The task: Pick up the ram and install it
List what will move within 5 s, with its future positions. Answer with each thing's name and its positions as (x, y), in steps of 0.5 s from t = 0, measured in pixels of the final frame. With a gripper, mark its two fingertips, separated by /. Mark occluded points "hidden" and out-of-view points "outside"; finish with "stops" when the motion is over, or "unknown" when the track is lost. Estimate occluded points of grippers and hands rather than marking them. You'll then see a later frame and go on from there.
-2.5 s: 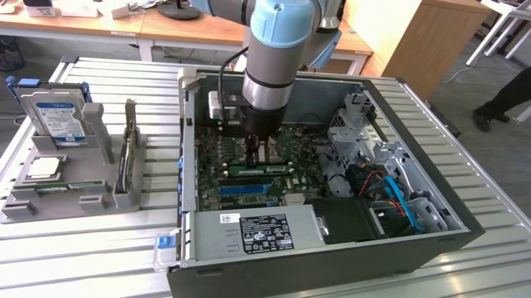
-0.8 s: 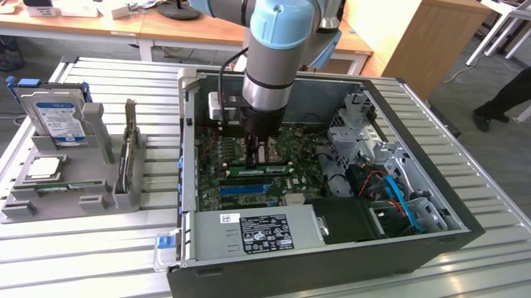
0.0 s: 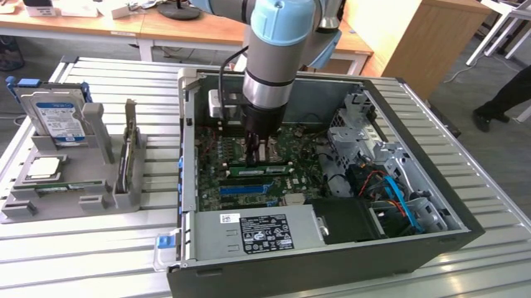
black robot gripper: (251, 166)/(251, 164) (252, 165)/(252, 162) (252, 162)/(252, 160) (253, 160)/(253, 157) (253, 159)/(253, 156) (254, 159)/(254, 156) (256, 159)/(256, 157) (259, 159)/(259, 157) (262, 159)/(262, 157) (265, 160)/(265, 157) (267, 160)/(267, 157)

